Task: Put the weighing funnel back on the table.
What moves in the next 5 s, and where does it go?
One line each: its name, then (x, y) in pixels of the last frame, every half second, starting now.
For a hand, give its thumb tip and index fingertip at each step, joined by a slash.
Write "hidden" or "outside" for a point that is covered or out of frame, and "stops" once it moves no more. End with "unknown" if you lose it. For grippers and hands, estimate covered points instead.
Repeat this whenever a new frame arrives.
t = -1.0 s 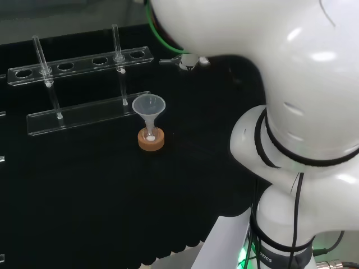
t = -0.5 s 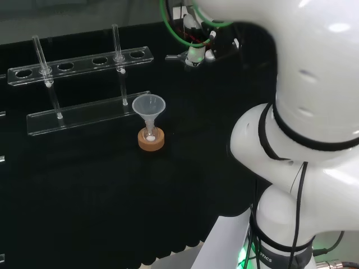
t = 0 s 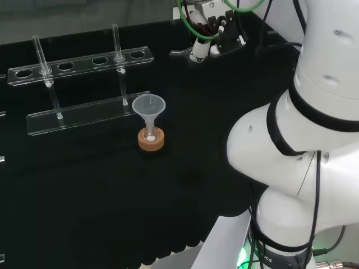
glass weighing funnel: (188, 54) (182, 40) (189, 60) (190, 69) (192, 78) (190, 82) (187, 85) (186, 88) (185, 90) stops
robot hand: (197, 59)/(196, 53) (192, 45)/(192, 39) (197, 63)/(196, 57) (198, 71)/(196, 66) (199, 80)/(197, 75) (196, 83)/(195, 77) (193, 86)/(192, 80) (192, 89)/(190, 84) (191, 92)/(189, 86) (189, 92)/(187, 86) (188, 92)/(184, 83)

